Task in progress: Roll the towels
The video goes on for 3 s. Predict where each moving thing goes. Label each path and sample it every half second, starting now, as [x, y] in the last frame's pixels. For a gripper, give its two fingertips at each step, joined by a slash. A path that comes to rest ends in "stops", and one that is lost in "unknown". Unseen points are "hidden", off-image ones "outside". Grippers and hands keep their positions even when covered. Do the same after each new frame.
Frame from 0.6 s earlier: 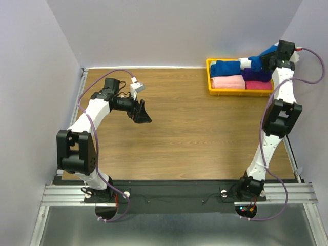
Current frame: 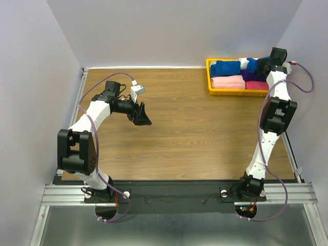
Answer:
robot's left gripper: [146, 115]/[152, 123] [146, 116]/[152, 123] [146, 116]/[152, 123] [146, 116]/[152, 123] [145, 115]/[151, 123] [129, 101]/[139, 109] [121, 109]/[135, 117]
robot's right gripper: [260, 62]/[260, 68] [260, 61]/[260, 66] [261, 57]/[259, 69] [261, 54]/[258, 70] [262, 56]/[260, 72] [248, 63]/[258, 74] [204, 111]/[219, 108]

